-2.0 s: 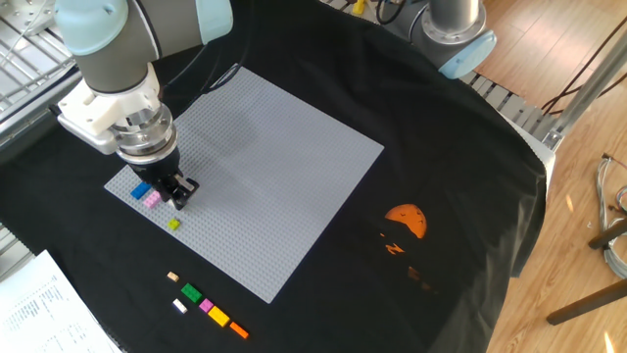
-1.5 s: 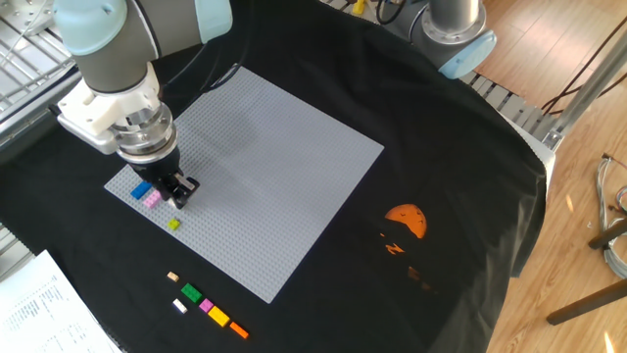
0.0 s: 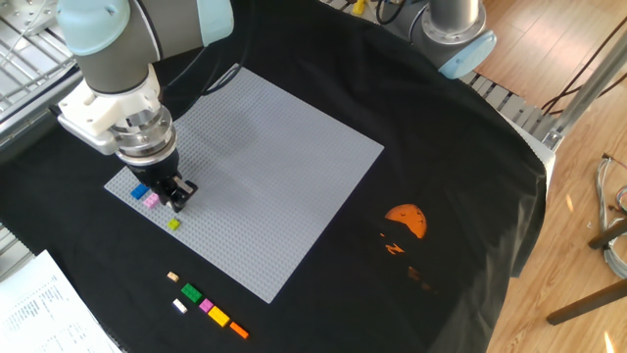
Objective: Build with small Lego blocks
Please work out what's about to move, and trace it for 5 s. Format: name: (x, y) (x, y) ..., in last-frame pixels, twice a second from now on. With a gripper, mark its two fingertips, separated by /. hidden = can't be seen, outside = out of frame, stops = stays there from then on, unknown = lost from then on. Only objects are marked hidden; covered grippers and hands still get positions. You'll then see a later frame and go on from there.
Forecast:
gripper: (180, 209)/(169, 202) (180, 209)/(169, 202) (179, 211)/(168, 204) (179, 212)/(169, 205) (183, 215)/(162, 201) (181, 216)/(159, 203) (173, 224)/(155, 213) (171, 251)/(154, 239) (171, 275)/(154, 263) (173, 287)/(156, 274) (176, 287)/(162, 276)

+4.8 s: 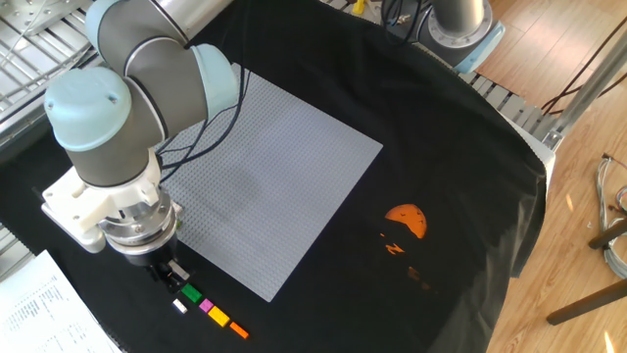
gripper: (176, 288)/(161, 276) (176, 285)/(163, 274) (176, 282)/(164, 272) (175, 280)/(165, 272) (169, 275)/(166, 272) (165, 270)/(162, 267) (168, 257)/(164, 254) (177, 241)/(173, 239) (189, 233)/(186, 231) (188, 232)/(185, 229) (188, 223)/(184, 220)

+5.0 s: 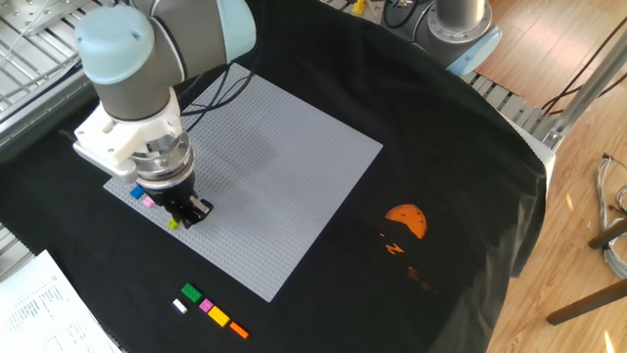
gripper: (188, 223)/(184, 220) (186, 223)/(182, 221) (187, 229)/(182, 226) (187, 234)/(182, 231) (187, 237)/(183, 234) (188, 238)/(183, 235) stops

